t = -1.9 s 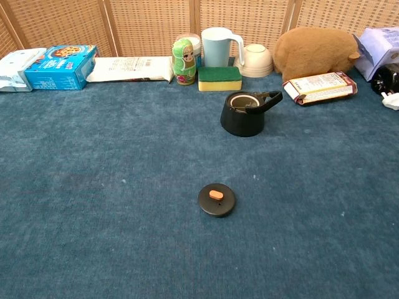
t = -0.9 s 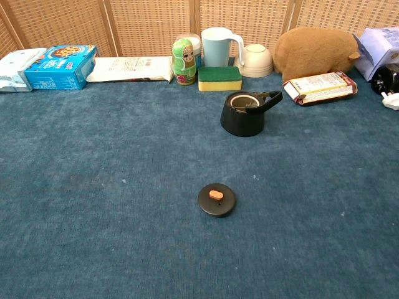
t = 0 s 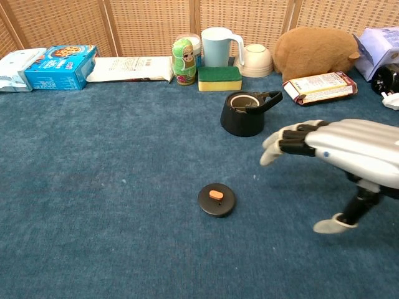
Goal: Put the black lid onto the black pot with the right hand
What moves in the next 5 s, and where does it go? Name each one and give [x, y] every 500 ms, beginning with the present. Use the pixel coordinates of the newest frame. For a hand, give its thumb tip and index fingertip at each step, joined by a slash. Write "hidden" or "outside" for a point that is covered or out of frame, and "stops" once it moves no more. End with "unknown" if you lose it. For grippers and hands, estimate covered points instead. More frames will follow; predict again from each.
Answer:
black lid with orange knob: [216, 200] [216, 200] [216, 200] [216, 200] [216, 200] [216, 200] [215, 201] [208, 181] [215, 130] [229, 87] [241, 77]
five-fingered robot hand: [315, 228]/[262, 163] [271, 224]/[228, 167] [252, 226]/[215, 173] [237, 222]/[204, 176] [233, 219]/[204, 176] [232, 216]/[209, 180] [228, 216]/[208, 183] [222, 197]/[202, 163] [226, 144]/[210, 113] [239, 99]/[227, 73] [249, 88]/[240, 65]

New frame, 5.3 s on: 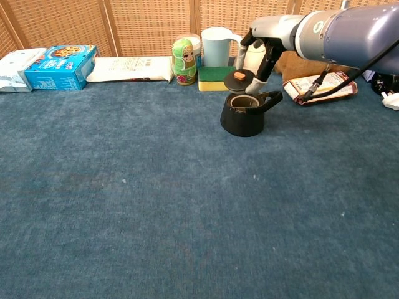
black lid with orange knob: [240, 81] [236, 87] [235, 90] [235, 93] [236, 95] [241, 98] [244, 100] stops
five-fingered robot hand: [247, 92]/[239, 69] [243, 97]/[236, 76] [241, 100]/[234, 78] [241, 102]/[234, 82] [242, 104]/[235, 83] [246, 104]/[237, 82] [241, 97]/[230, 73] [237, 95]/[226, 67] [232, 95]/[222, 65] [227, 96]/[216, 66] [232, 90]/[220, 58]

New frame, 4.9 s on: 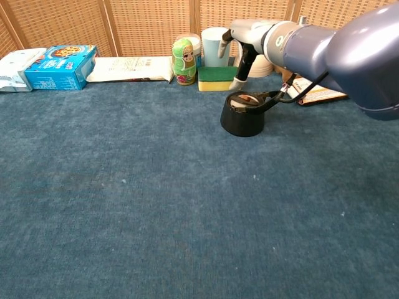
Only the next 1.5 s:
five-fingered robot hand: [231, 88]/[220, 57] [235, 97]/[223, 65] [235, 99]/[222, 67] [229, 95]/[217, 62]

